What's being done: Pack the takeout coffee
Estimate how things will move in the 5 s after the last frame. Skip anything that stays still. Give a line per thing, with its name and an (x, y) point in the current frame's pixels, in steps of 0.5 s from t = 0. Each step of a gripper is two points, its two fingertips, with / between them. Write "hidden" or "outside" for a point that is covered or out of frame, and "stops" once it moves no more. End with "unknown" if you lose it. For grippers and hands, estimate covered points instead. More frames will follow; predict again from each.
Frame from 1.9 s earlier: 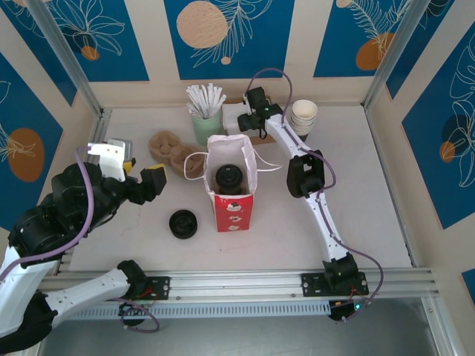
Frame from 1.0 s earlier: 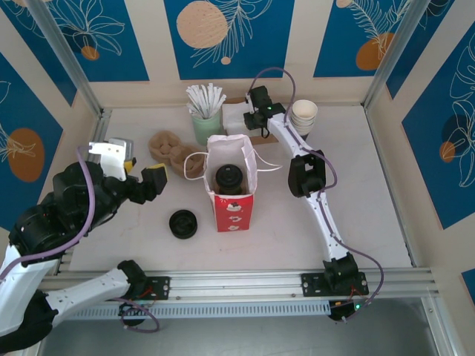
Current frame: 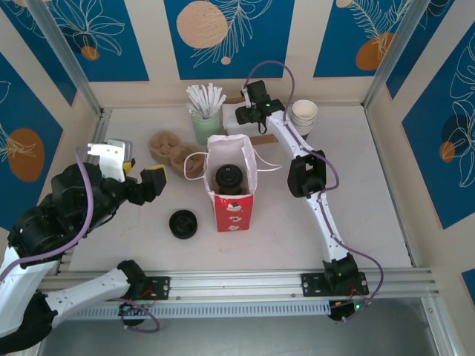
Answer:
white paper napkin: (249, 119) (249, 119) (249, 119) (249, 118) (249, 116) (248, 109) (246, 93) (243, 87) (234, 123) (226, 159) (227, 161)
robot's left gripper: (137, 160)/(164, 166) (138, 162)/(165, 168) (138, 162)/(165, 168) (138, 162)/(165, 168) (138, 162)/(165, 168) (138, 162)/(165, 168) (139, 163)/(167, 169) (152, 163)/(178, 169) (154, 165)/(181, 171) (148, 166)/(175, 171) (148, 166)/(175, 171)
robot's right gripper: (241, 116)/(255, 112) (243, 119)/(258, 115) (246, 124)/(259, 121) (250, 124)/(255, 122) (252, 122)/(253, 122) (252, 101)/(253, 101) (254, 78)/(254, 78) (255, 77)/(255, 77) (245, 121)/(246, 121) (237, 143)/(237, 143) (237, 155)/(237, 155)

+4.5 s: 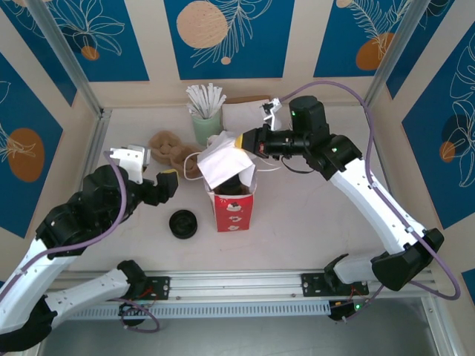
robot's left gripper: (148, 166)/(175, 171) (148, 166)/(175, 171) (146, 168)/(173, 173) (147, 170)/(173, 175) (147, 170)/(174, 174) (148, 170)/(175, 174) (148, 171)/(175, 176) (150, 170)/(177, 175) (143, 165)/(176, 167) (117, 174)/(149, 170) (122, 188)/(150, 185)
robot's right gripper: (237, 143)/(237, 143) (237, 155)/(237, 155) (230, 171)/(230, 171) (231, 167)/(235, 167) (220, 160)/(228, 159) (215, 167)/(220, 166) (220, 168)/(225, 167) (224, 141)/(230, 140) (248, 131)/(258, 130) (309, 149)/(331, 153) (309, 164)/(334, 169)

